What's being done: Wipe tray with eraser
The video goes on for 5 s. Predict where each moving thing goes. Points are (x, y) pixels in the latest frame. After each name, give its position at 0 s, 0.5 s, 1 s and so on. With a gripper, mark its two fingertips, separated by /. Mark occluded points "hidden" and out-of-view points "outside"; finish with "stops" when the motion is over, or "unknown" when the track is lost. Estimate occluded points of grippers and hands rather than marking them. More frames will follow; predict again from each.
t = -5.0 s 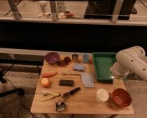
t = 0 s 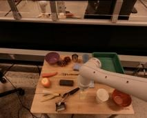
robot's right gripper: (81, 100)/(76, 83) (78, 99)/(73, 82) (73, 98)/(69, 82) (71, 97)/(67, 82) (71, 96)/(67, 81) (71, 96)/(66, 82) (70, 96)/(66, 82) (69, 92)/(65, 78) (65, 88)/(62, 75) (67, 90)/(63, 77) (68, 91)/(64, 78)

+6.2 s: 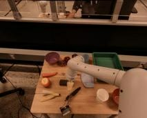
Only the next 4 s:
robot's right gripper: (68, 91)/(64, 78) (65, 90)/(62, 77) (67, 89)/(63, 77) (67, 90)/(64, 79) (67, 88)/(65, 81) (66, 86)/(66, 85) (67, 85)/(67, 84) (67, 84)/(67, 83) (69, 82)/(69, 81)

